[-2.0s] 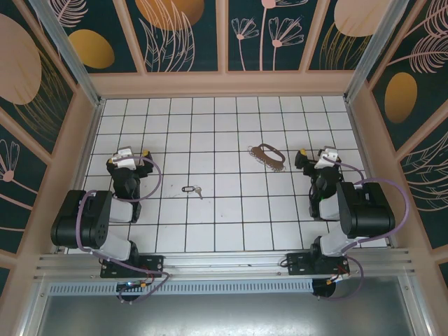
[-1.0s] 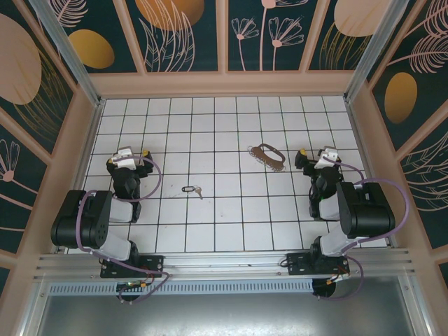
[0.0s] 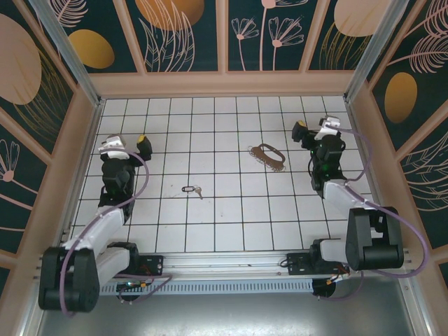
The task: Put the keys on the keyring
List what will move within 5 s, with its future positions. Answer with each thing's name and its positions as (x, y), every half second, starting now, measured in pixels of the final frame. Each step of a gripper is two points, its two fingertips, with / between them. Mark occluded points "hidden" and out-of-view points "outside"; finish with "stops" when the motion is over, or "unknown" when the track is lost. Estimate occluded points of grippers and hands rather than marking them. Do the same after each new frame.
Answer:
metal key organizer with rings: (267, 158) (267, 158) (267, 158) (267, 158) (265, 162) (260, 174) (255, 177) stops
robot's left gripper: (116, 143)/(141, 136) (156, 143)/(177, 141) (173, 162)/(192, 162) (174, 165)/(192, 165) (176, 165)/(193, 164) (179, 162)/(195, 162) (199, 163)/(213, 166) (221, 162)/(231, 167) (225, 168)/(232, 171) (204, 172)/(220, 177) (196, 169)/(214, 174)
robot's right gripper: (301, 122)/(326, 127) (273, 131)/(296, 131) (252, 139)/(267, 134) (247, 151)/(258, 147) (249, 156)/(257, 153) (240, 170)/(248, 168) (242, 165)/(251, 162) (256, 173)/(268, 170) (261, 171)/(269, 169) (245, 168)/(254, 165) (237, 172)/(244, 169)

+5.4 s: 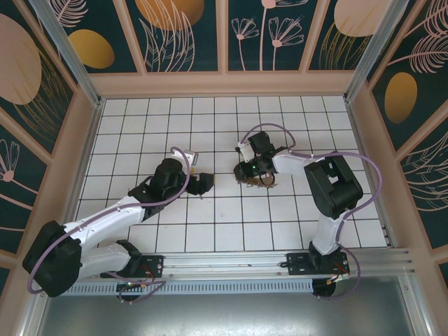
metal key organizer with rings: (255, 177) (255, 177) (255, 177) (244, 179) (230, 191) (230, 195) (223, 194) (220, 193) (225, 196) (223, 196) (220, 196)
robot's left gripper: (194, 170)/(212, 175) (193, 170)/(211, 175) (192, 170)/(209, 175) (194, 165)/(208, 172) (202, 169)/(208, 178) (207, 171)/(210, 179) (220, 175)/(222, 183) (222, 180)/(222, 180) (223, 183)/(223, 183) (223, 181)/(223, 181) (221, 185)/(221, 185)
robot's right gripper: (237, 174)/(242, 172) (236, 176)/(238, 175) (236, 175)/(236, 175) (226, 167)/(226, 167) (226, 173)/(226, 173) (226, 181)/(226, 181) (223, 177)/(223, 177) (223, 177)/(223, 177) (224, 182)/(224, 179) (229, 187)/(230, 177) (229, 180)/(232, 170)

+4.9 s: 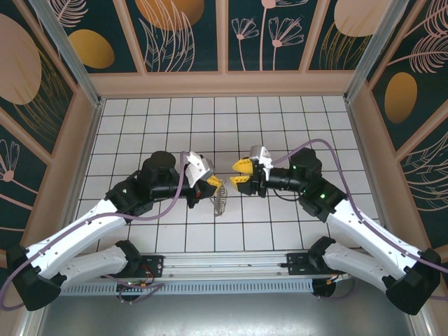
metal key organizer with rings: (220, 196) (222, 197) (225, 196) (227, 201) (224, 198) (220, 195) (216, 193) (217, 198) (219, 205) (221, 208) (222, 209)
robot's left gripper: (221, 184)/(221, 184) (221, 188)/(221, 188) (221, 188)/(221, 188) (215, 181)/(218, 189) (220, 181)/(222, 188) (223, 185)/(223, 185) (218, 179)/(218, 179) (213, 191)/(213, 191) (215, 196)/(215, 196) stops
robot's right gripper: (230, 179)/(233, 169) (224, 187)/(226, 179) (223, 187)/(223, 186) (226, 185)/(226, 185) (225, 184)/(225, 184) (225, 183)/(225, 183) (223, 189)/(224, 183) (226, 193)/(228, 187) (221, 201)/(222, 194) (219, 200)/(219, 195) (219, 197)/(219, 197)

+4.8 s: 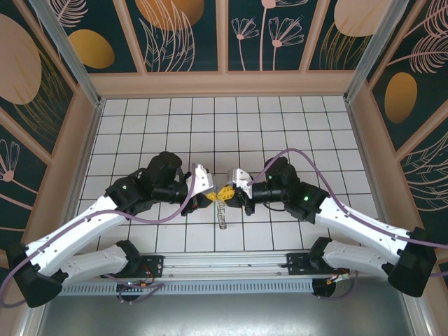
metal key organizer with rings: (221, 209) (222, 209) (223, 210) (223, 210) (222, 208) (221, 205) (218, 202) (204, 192) (173, 189) stops
robot's left gripper: (216, 198)/(216, 198) (214, 196)/(215, 202) (213, 190)/(215, 200) (215, 188)/(217, 198) (217, 190)/(219, 197) (219, 194)/(219, 194) (216, 191)/(216, 191) (197, 176)/(197, 176) (167, 176)/(167, 176) (162, 179)/(162, 179) (163, 178)/(163, 178)
robot's right gripper: (219, 197)/(219, 197) (220, 196)/(220, 196) (227, 199)/(227, 199) (225, 196)/(225, 196) (223, 194)/(223, 194) (222, 193)/(222, 193) (225, 195)/(225, 186) (224, 165)/(234, 153) (206, 180)/(213, 171) (195, 182)/(200, 174) (194, 188)/(197, 182)

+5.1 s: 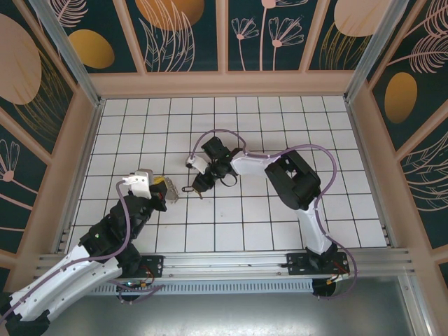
metal key organizer with rings: (169, 189) (173, 188) (171, 188) (169, 188) (171, 189) (174, 189) (183, 191) (207, 199) (215, 204) stops
key with black tag: (193, 190) (193, 190) (191, 192) (189, 193) (196, 193) (202, 193) (209, 194) (216, 195) (219, 192) (221, 191) (223, 192)
robot's left gripper: (163, 178)/(163, 178) (162, 178)/(162, 178) (162, 177)/(162, 177) (161, 178)/(161, 178) (160, 178)/(160, 178) (160, 178)/(160, 178) (177, 181)/(177, 181) (202, 187)/(202, 187) (212, 190)/(212, 190) (212, 192)/(212, 192) (208, 191)/(208, 191)
robot's right gripper: (194, 188)/(196, 183) (194, 188)/(196, 185) (193, 190)/(193, 189) (192, 192)/(193, 189) (191, 193)/(192, 192) (193, 194)/(193, 194) (207, 184)/(207, 183) (213, 187)/(213, 187) (214, 185)/(214, 184) (218, 187)/(218, 187) (220, 188)/(220, 188)

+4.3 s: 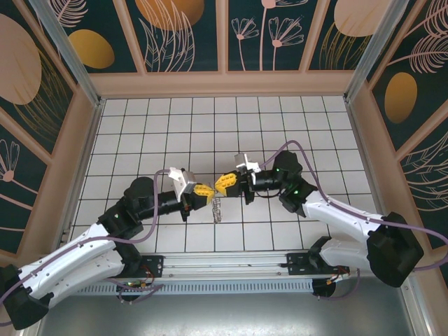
robot's right gripper: (216, 187)/(216, 186) (219, 190)/(219, 190) (220, 186)/(220, 186) (218, 190)/(218, 190) (219, 187)/(219, 186) (220, 191)/(220, 191) stops

